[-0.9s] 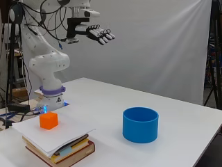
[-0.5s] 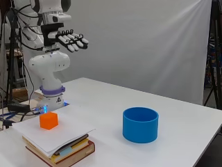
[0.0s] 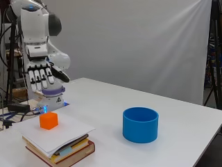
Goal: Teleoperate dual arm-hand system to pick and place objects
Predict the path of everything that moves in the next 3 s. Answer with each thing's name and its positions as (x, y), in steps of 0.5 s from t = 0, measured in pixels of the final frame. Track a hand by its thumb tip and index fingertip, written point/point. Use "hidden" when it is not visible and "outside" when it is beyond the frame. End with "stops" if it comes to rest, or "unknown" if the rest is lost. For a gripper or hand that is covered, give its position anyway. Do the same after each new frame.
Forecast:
orange cube: (49, 120) (49, 120) (67, 97) (85, 74) (102, 90) (120, 106) (137, 121)
five-fingered robot hand: (68, 81)/(52, 83) (69, 97)/(49, 104) (78, 84)/(70, 87) (87, 72)/(90, 71) (107, 86)/(112, 84) (127, 100)/(134, 97) (146, 114)/(156, 110)

